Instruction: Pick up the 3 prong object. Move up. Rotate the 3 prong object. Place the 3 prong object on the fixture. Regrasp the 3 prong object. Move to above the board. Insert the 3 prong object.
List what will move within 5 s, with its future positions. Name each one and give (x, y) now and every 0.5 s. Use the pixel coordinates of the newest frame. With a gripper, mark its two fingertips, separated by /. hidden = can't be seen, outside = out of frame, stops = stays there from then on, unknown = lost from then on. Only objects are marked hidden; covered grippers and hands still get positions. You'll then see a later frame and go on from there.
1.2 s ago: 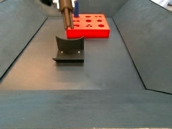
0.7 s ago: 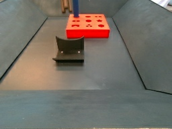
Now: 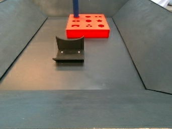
brown 3 prong object: hidden hidden hidden hidden hidden hidden hidden (90, 11) (89, 13) (89, 16) (87, 15)
gripper: outside outside outside outside outside outside (87, 5)/(94, 5) (87, 8)/(93, 9) (85, 11)/(90, 12) (88, 13)/(92, 15) (84, 12)/(88, 15)

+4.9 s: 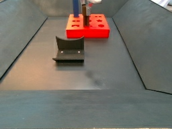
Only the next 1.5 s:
brown 3 prong object: (86, 16) (89, 15) stops
gripper: (84, 12)/(88, 15) (86, 12)/(90, 14) stops

